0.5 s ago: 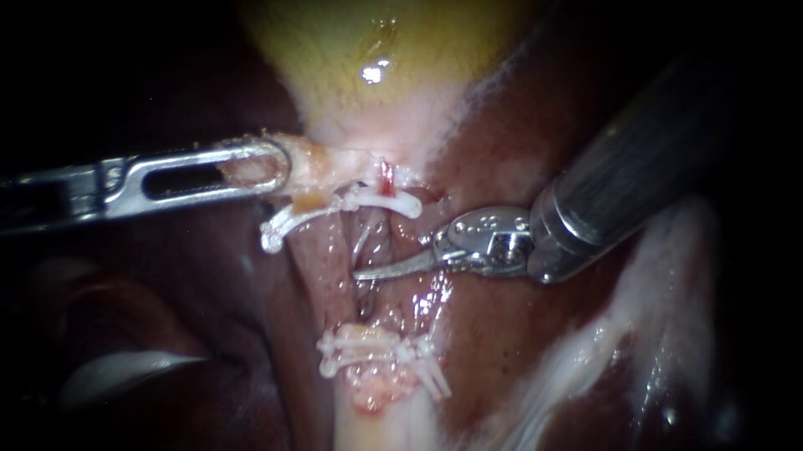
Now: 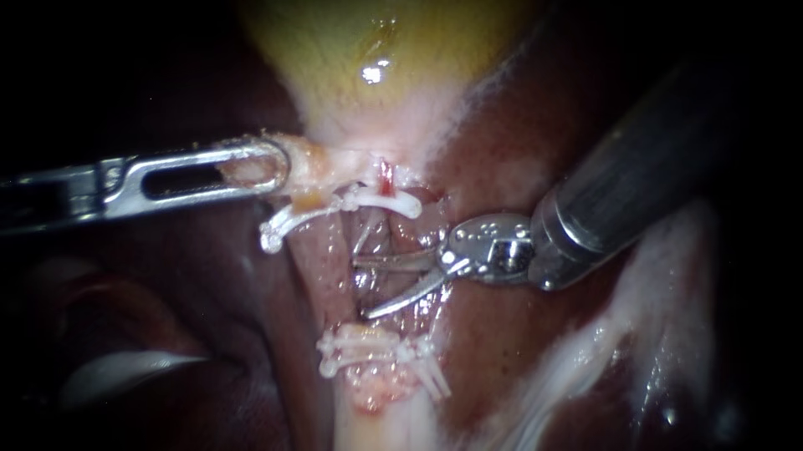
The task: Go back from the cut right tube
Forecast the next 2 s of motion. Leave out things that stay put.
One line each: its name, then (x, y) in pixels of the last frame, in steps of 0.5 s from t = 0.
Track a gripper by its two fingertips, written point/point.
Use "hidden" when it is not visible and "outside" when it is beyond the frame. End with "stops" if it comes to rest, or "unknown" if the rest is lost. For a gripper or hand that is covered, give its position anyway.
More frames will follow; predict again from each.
left gripper: (290, 164)/(287, 170) (290, 164)/(287, 170) (290, 164)/(287, 170) (295, 163)/(292, 170) (335, 167)/(331, 174)
right gripper: (354, 262)/(363, 317) (366, 269)/(374, 330) (448, 242)/(457, 312) (499, 219)/(506, 293) (498, 219)/(504, 293)

